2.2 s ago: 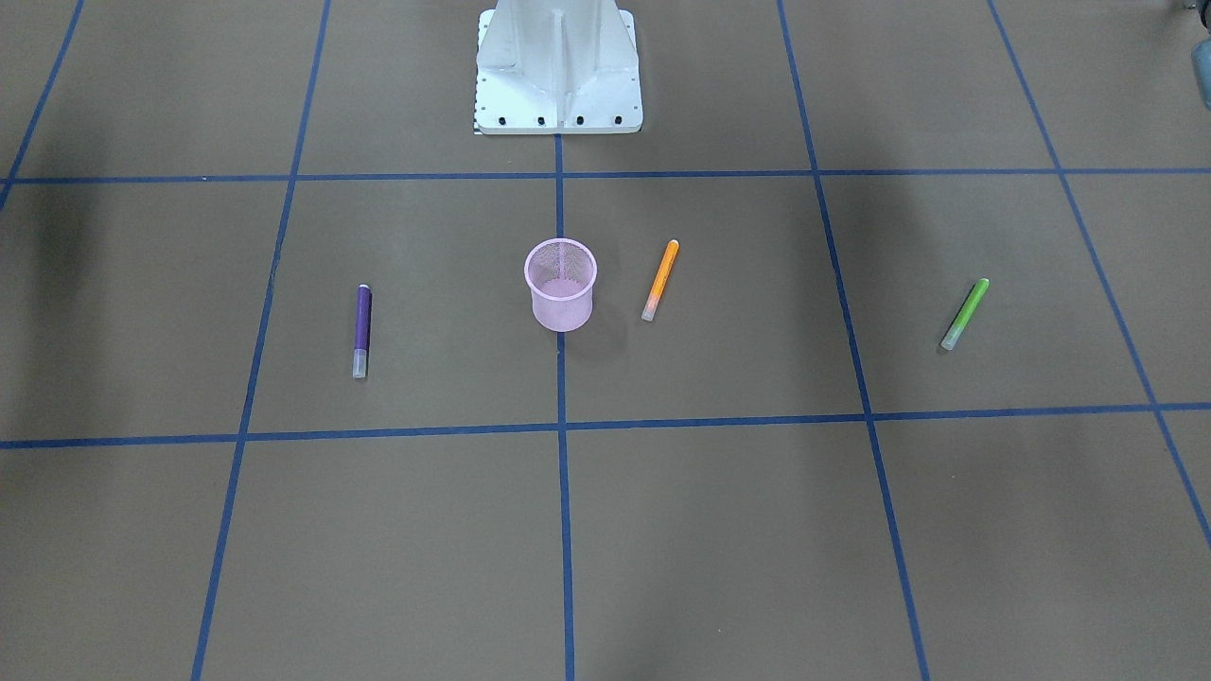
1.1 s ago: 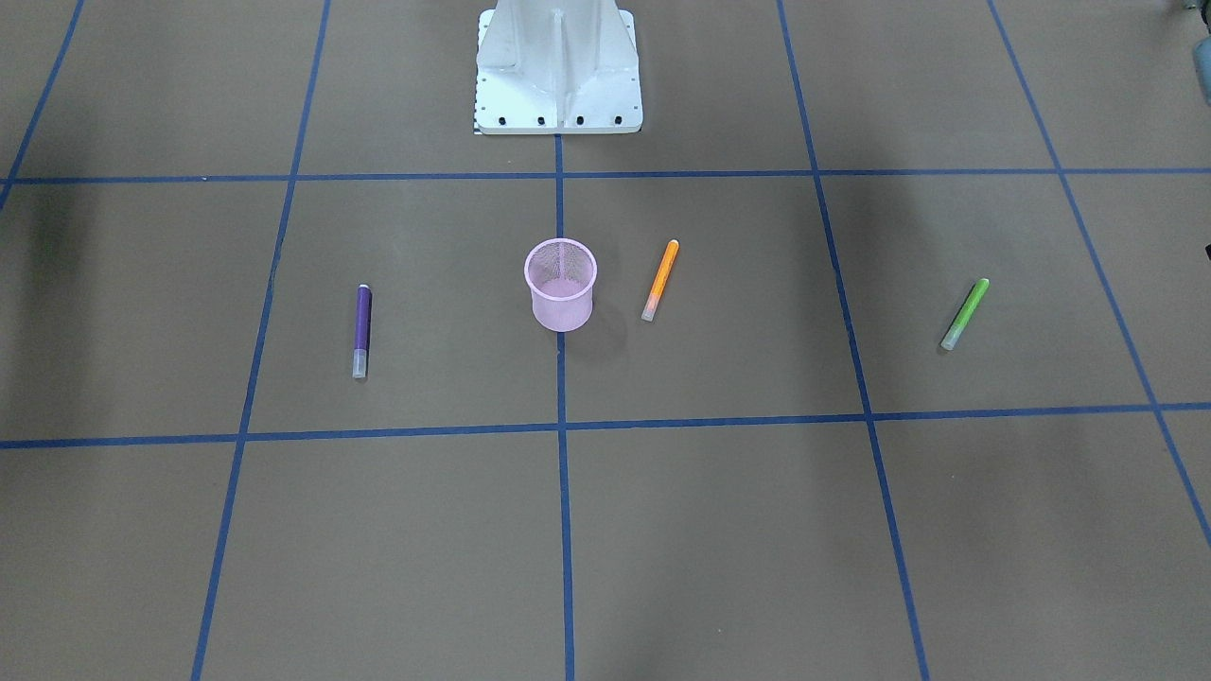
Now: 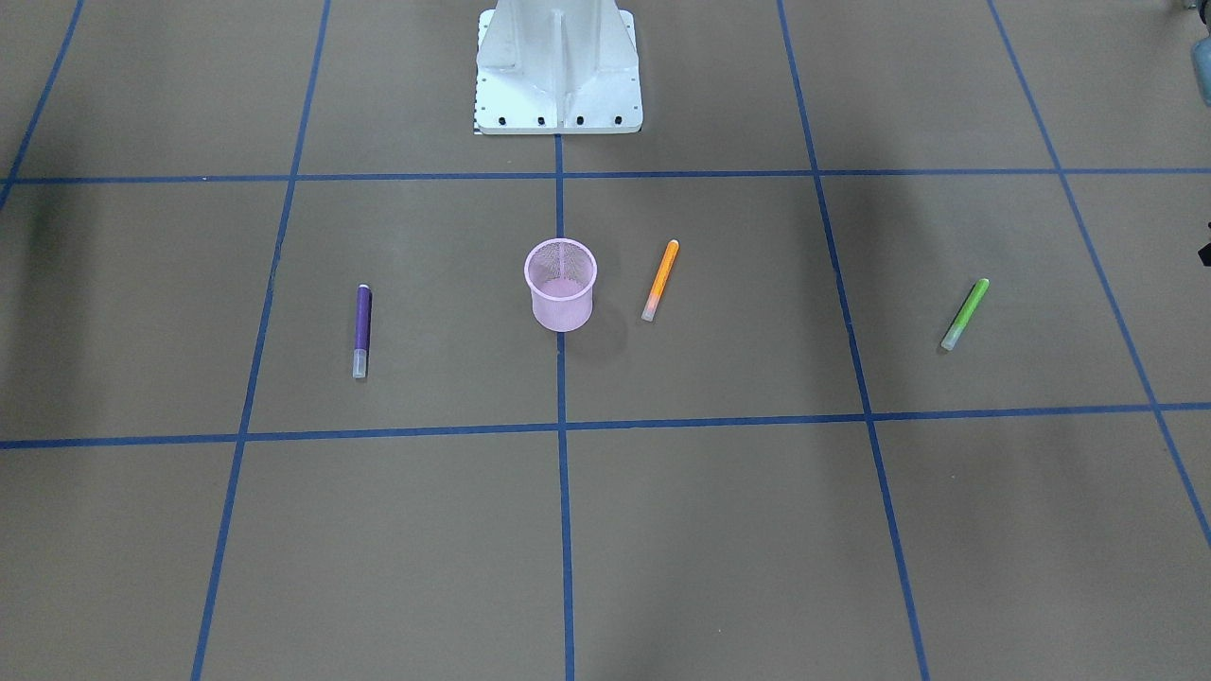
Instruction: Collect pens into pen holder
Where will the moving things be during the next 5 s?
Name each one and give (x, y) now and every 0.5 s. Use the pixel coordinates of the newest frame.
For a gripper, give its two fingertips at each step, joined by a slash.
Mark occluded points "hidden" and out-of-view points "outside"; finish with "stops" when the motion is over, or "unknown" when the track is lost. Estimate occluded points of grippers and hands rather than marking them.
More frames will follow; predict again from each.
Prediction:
robot's right gripper: outside outside outside outside outside outside outside outside outside outside (203, 432)/(189, 435)

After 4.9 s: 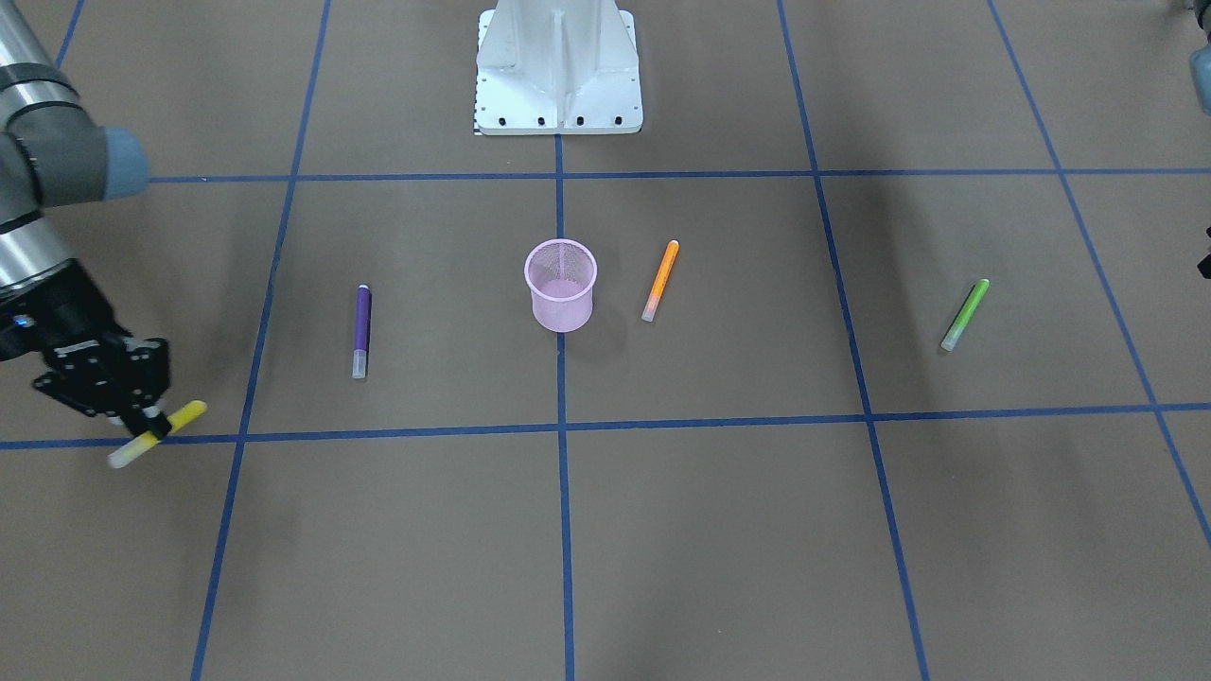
yellow pen: (157, 433) (295, 370) (434, 306) (538, 262) (546, 272) (554, 282) stops
robot's left gripper: outside/(1206, 275) outside/(1205, 282) outside/(1205, 284) outside/(1204, 285) outside/(1198, 286) (1190, 322)/(1118, 309) (1044, 329)/(984, 309) (1029, 335)/(977, 306) (1005, 341)/(961, 311) (998, 339)/(958, 311) (995, 339)/(958, 314)
robot's right gripper: (163, 436)/(149, 440) (388, 358)/(375, 362) (513, 283)/(500, 287) (544, 263)/(531, 267) (551, 258)/(530, 265) (555, 230)/(491, 254) (419, 291)/(349, 308) (326, 311)/(254, 326) (310, 313)/(239, 329) stops

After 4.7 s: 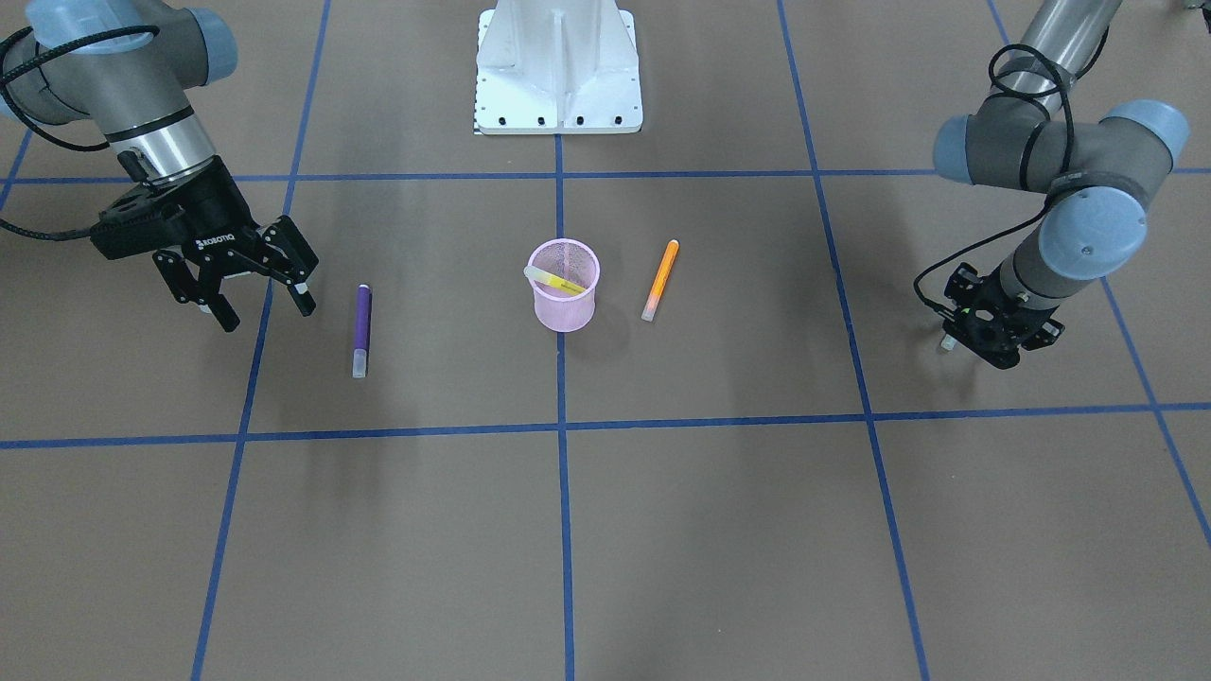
green pen: (965, 314) (965, 314) (965, 314) (965, 314) (965, 314) (919, 308) (786, 289) (653, 271) (613, 273) (584, 278) (556, 283)
robot's left gripper: (998, 339)/(959, 312) (993, 339)/(957, 315) (988, 338)/(954, 315) (980, 335)/(951, 315) (969, 328)/(958, 320) (950, 323)/(941, 316) (843, 314)/(833, 306) (660, 277)/(651, 268) (565, 273)/(555, 265) (537, 278)/(527, 271) (543, 279)/(533, 271)

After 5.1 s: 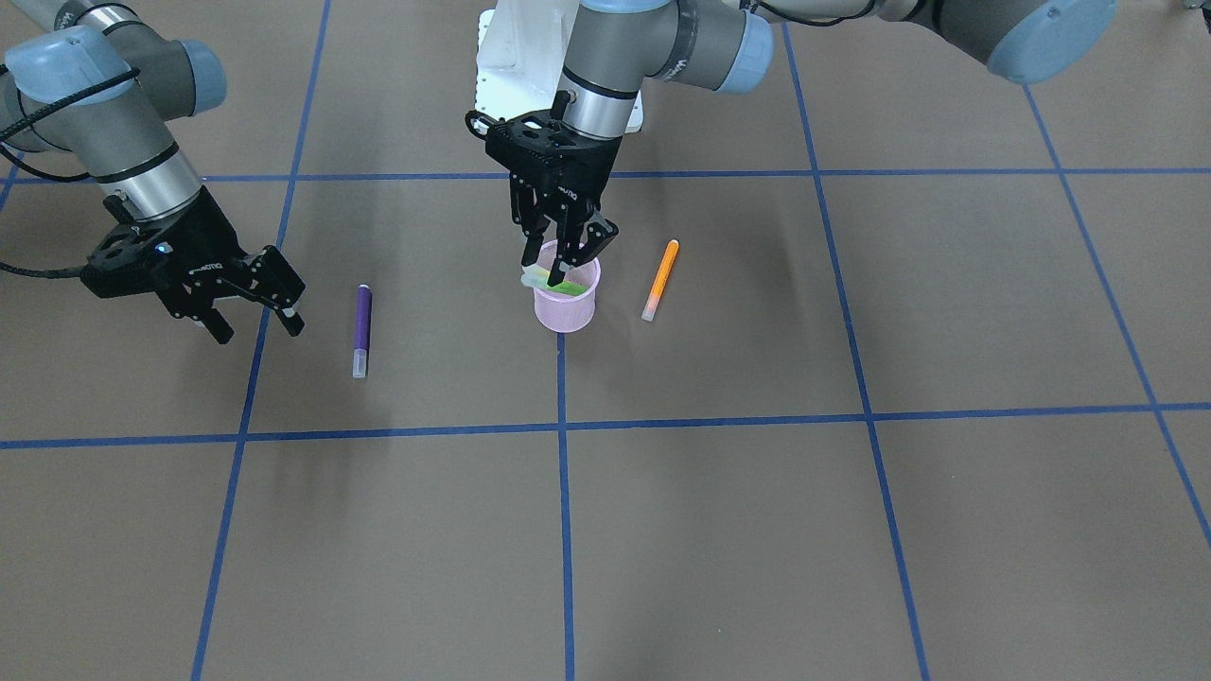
robot's left gripper: (546, 280)/(534, 270) (586, 285)/(528, 249) (630, 305)/(565, 274) (640, 309)/(575, 278) (651, 311)/(586, 282) (662, 309)/(597, 281) (665, 308)/(600, 280) (666, 307)/(601, 280) stops
robot's right gripper: (297, 334)/(231, 342) (307, 334)/(242, 342) (359, 329)/(293, 334) (378, 323)/(316, 330) (379, 310)/(329, 316) (382, 299)/(313, 312) (384, 311)/(317, 322) (379, 323)/(324, 330) (386, 329)/(335, 334) (386, 337)/(342, 339) (383, 346)/(348, 347)

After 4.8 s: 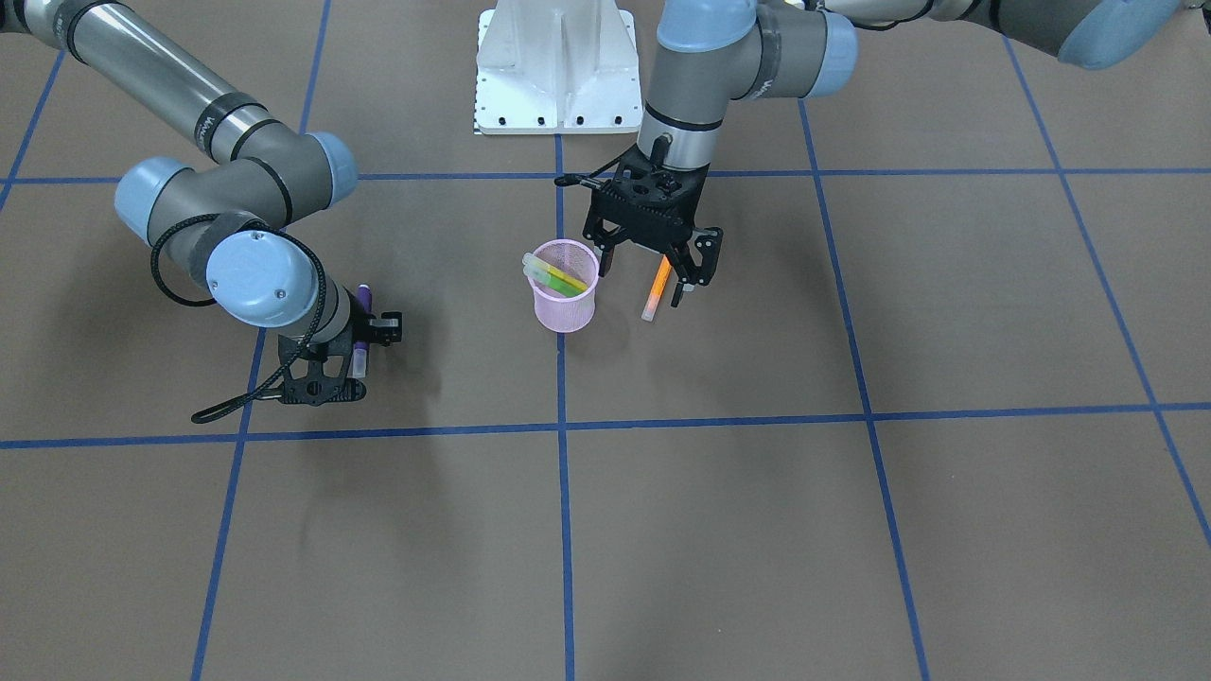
purple pen: (361, 331) (364, 325) (366, 319) (408, 295) (479, 267) (526, 257) (543, 250) (551, 260) (556, 273) (561, 287) (562, 291)
robot's left gripper: (674, 303)/(608, 275) (674, 303)/(609, 275) (674, 302)/(609, 275) (709, 294)/(645, 265) (807, 288)/(742, 259) (831, 294)/(765, 266) (834, 295)/(768, 268) (833, 296)/(766, 269) (804, 298)/(738, 272) (730, 290)/(672, 265) (690, 291)/(636, 268)
robot's right gripper: (387, 344)/(348, 346) (366, 346)/(353, 347) (363, 340)/(352, 340) (409, 310)/(397, 310) (488, 279)/(476, 280) (534, 262)/(521, 262) (546, 257)/(534, 258) (551, 268)/(538, 268) (559, 266)/(519, 270) (466, 266)/(391, 276) (364, 285)/(287, 297)

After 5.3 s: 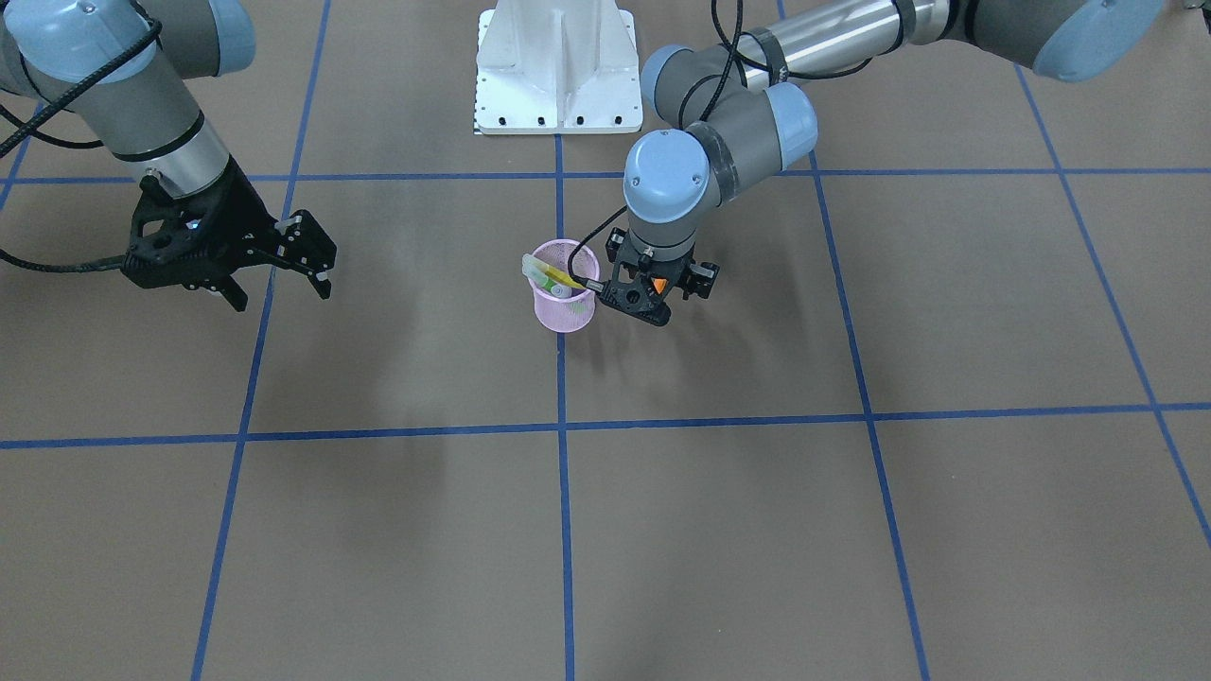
orange pen: (660, 280) (660, 280) (660, 280) (644, 276) (614, 267) (584, 259) (562, 254) (555, 255) (556, 261) (557, 268) (558, 272)
robot's left gripper: (685, 293)/(636, 273) (680, 293)/(637, 275) (666, 287)/(651, 281) (649, 296)/(638, 292) (602, 319)/(589, 314) (557, 287)/(545, 282) (565, 255)/(554, 250) (555, 260)/(544, 254) (549, 265)/(531, 256) (608, 277)/(540, 246) (856, 324)/(778, 295)
robot's right gripper: (328, 294)/(250, 306) (319, 299)/(242, 311) (319, 300)/(242, 312) (315, 302)/(237, 314) (308, 310)/(228, 321) (300, 320)/(219, 329) (300, 322)/(219, 331) (300, 321)/(219, 330) (300, 321)/(219, 331) (281, 326)/(198, 335) (145, 361)/(52, 373)

